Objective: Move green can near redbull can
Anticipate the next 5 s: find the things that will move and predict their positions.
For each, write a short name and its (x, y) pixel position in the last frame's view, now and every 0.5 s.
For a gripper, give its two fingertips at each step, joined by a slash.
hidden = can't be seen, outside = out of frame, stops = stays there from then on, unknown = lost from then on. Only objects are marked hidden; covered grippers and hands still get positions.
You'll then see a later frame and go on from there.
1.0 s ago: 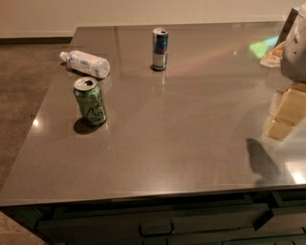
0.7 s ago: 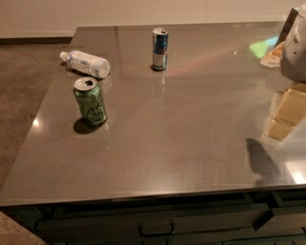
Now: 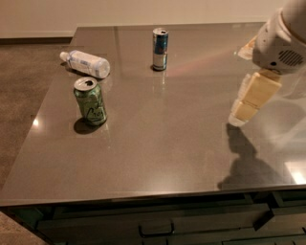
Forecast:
green soda can: (90, 101) (90, 101) (90, 101) (90, 101) (90, 101) (90, 101) (90, 101) (90, 101) (90, 99) (104, 92) (120, 83)
robot gripper: (234, 122)/(241, 93) (199, 109)/(207, 84) (173, 104)/(181, 80) (151, 103)/(159, 80) (129, 107)/(137, 84) (107, 111)/(114, 87) (95, 114)/(102, 89) (86, 116)/(94, 92) (86, 106)/(90, 92) (98, 96)/(102, 84) (115, 86)/(118, 75)

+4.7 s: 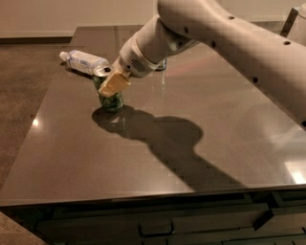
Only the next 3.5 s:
green soda can: (108, 89) (126, 79) (144, 70) (157, 63) (159, 62) (161, 61) (164, 60) (167, 59)
robot gripper: (103, 92)/(107, 81) (121, 82)/(124, 72) (138, 72)/(141, 62) (151, 64)/(153, 56) (153, 63)/(154, 54) (154, 61)/(156, 53) (158, 60)/(159, 52) (160, 59)/(162, 51)

